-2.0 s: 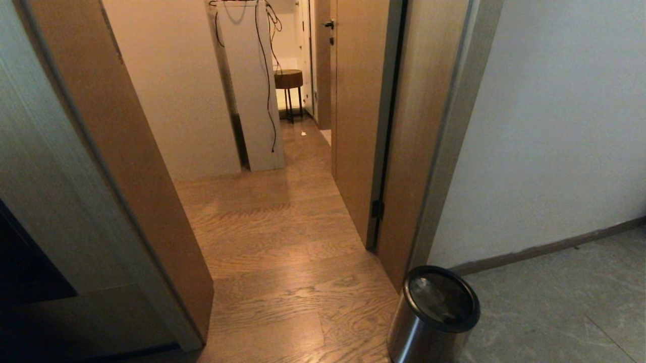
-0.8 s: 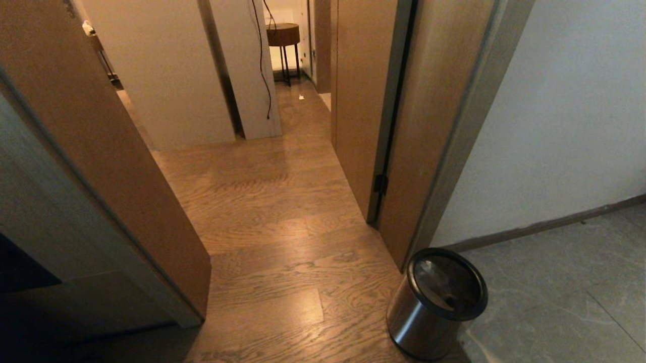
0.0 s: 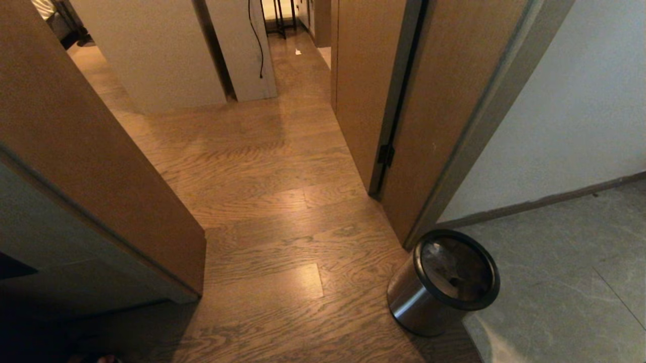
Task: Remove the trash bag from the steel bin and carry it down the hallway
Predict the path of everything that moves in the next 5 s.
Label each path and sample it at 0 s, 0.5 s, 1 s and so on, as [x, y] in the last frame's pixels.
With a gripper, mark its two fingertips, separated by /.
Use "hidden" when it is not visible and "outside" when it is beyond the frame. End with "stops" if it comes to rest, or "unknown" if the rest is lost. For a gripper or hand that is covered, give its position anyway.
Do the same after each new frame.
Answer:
steel bin cover with black rim: [443, 282] [449, 270] [453, 264] stops
clear plastic trash bag: [446, 267] [452, 256] [456, 251] stops
robot's right gripper: outside outside outside outside outside [529, 229]/[530, 229] [511, 243]/[522, 240] [495, 249]/[523, 243] [477, 243]/[510, 237] [474, 238]/[508, 231] [485, 233]/[498, 230]

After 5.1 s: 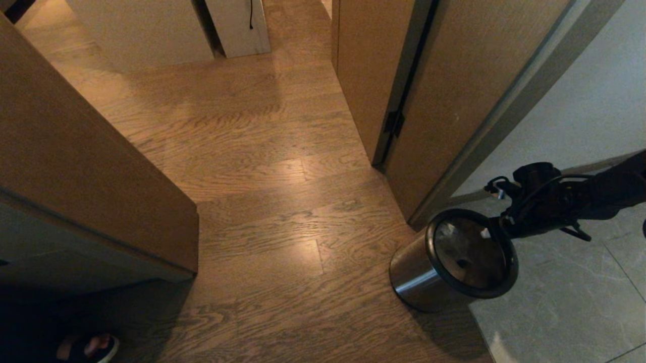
steel bin cover with black rim: [455, 259] [459, 249] [472, 241] [492, 230] [519, 214] [544, 188] [559, 173] [571, 174] [582, 182] [595, 182] [591, 183]
robot's right gripper: [486, 233]/[497, 231] [496, 224]/[505, 223] [511, 216]/[520, 214] [537, 211]/[547, 209] [568, 194]/[579, 192] [601, 143]/[615, 142] [627, 124]/[642, 123] outside outside outside outside

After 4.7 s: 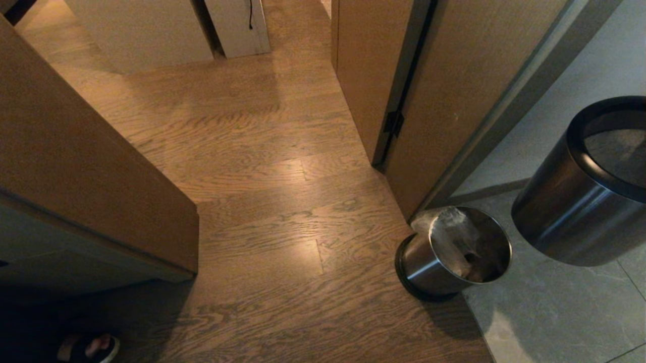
steel bin cover with black rim: [600, 181] [587, 184] [575, 187] [559, 193] [540, 201] [521, 209] [516, 211] stops
robot's right gripper: outside outside [642, 155]/outside [612, 171]/[622, 171] [586, 193]/[595, 193] [558, 199]/[566, 200] [553, 194]/[574, 195] [573, 189]/[600, 191] [592, 189]/[594, 190] [577, 193]/[578, 193] [531, 214]/[532, 213]

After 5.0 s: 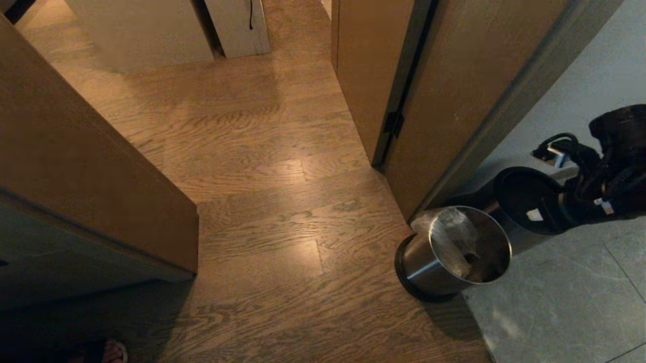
steel bin cover with black rim: [515, 212] [515, 212] [515, 212] [515, 212] [515, 212] [511, 215] [502, 228] [491, 243] [488, 247] [494, 239] [503, 225]
clear plastic trash bag: [456, 250] [456, 250] [456, 250] [456, 250] [456, 250] [454, 253] [449, 260] [444, 270] [442, 273] [445, 267] [451, 258]
robot's right gripper: [531, 214]/[532, 213] [504, 259]/[504, 259] [506, 276]/[507, 275] [513, 291]/[514, 290] [513, 290]/[514, 289] [515, 293]/[515, 292] stops

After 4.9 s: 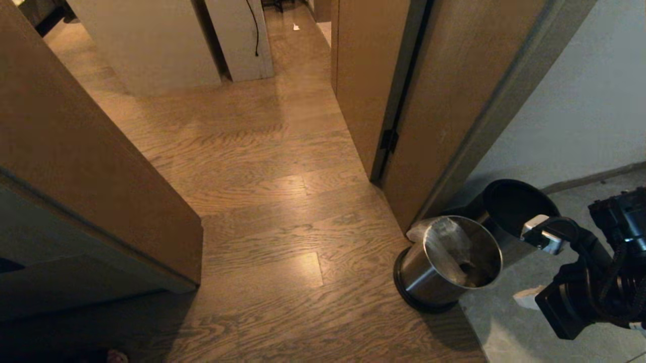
steel bin cover with black rim: [503, 226] [508, 219] [514, 213] stops
robot's right gripper: [514, 297]/[515, 296] [514, 296]/[515, 296] [508, 285]/[508, 284] [465, 262]/[466, 261] [451, 268]/[471, 255] [438, 256]/[466, 240] [444, 240]/[475, 224] [445, 245]/[476, 229] [441, 250]/[471, 235] [438, 246]/[467, 230] [441, 236]/[471, 219]

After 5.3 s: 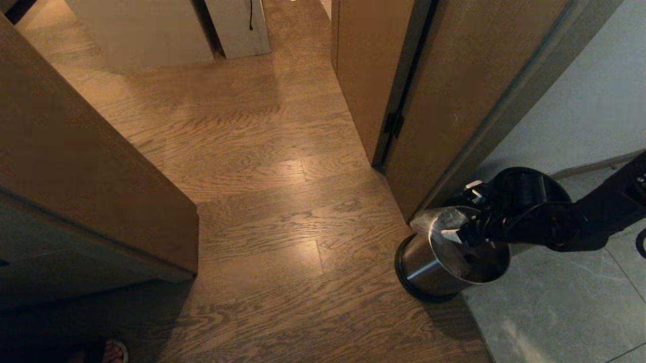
clear plastic trash bag: [456, 250] [456, 250] [456, 250] [455, 249] [454, 248] [452, 247] [452, 247] [453, 245] [458, 241] [472, 235] [488, 228]
robot's right gripper: [443, 234]/[473, 217] [441, 240]/[470, 224] [436, 242]/[465, 226] [434, 245]/[462, 229] [428, 247]/[456, 231] [422, 243]/[449, 226] [424, 237]/[443, 226] [434, 230]/[435, 230] [449, 223]/[449, 223] [487, 216]/[488, 216] [517, 211]/[518, 211]

